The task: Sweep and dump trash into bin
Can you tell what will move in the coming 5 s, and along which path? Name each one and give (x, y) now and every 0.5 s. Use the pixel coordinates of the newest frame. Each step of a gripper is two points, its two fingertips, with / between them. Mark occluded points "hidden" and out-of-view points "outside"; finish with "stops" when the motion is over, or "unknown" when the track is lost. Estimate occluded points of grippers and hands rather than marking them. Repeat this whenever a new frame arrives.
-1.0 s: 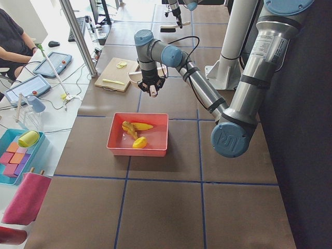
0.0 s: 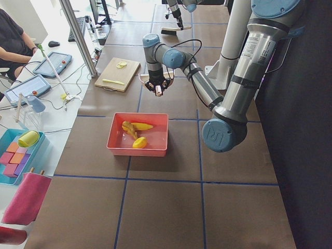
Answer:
pink dustpan: (156, 81) (161, 82) (162, 83) (161, 84) (161, 85) (163, 85) (165, 85) stops
robot's left gripper: (157, 95)/(162, 95) (159, 96)/(165, 96) (160, 97)/(165, 97) (162, 95)/(167, 95) (158, 97)/(163, 97) (158, 97)/(163, 97) (162, 97)/(166, 97) (158, 97)/(168, 97) (152, 93)/(165, 95) (146, 91)/(159, 90) (129, 103)/(141, 99)
robot's right gripper: (183, 30)/(183, 28) (182, 30)/(183, 27) (181, 29)/(181, 25) (175, 24)/(176, 19) (173, 22)/(174, 18) (173, 22)/(174, 17) (172, 22)/(174, 17) (172, 22)/(174, 17) (172, 21)/(173, 17) (168, 18)/(170, 14) (162, 15)/(163, 10)

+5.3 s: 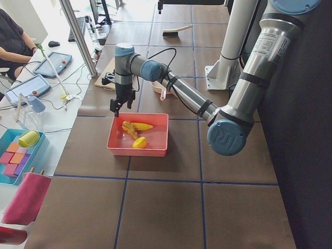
robot's left gripper: (118, 115)/(130, 108) (115, 151)/(124, 137) (131, 163)/(135, 145) (133, 186)/(139, 168) (136, 179)/(141, 161) (136, 181)/(141, 163) (135, 182)/(140, 164) stops
robot's right gripper: (160, 14)/(162, 10) (159, 12)/(161, 8) (161, 10)/(161, 5) (164, 10)/(164, 6) (165, 11)/(165, 8) (166, 6)/(167, 3) (167, 2)/outside stops

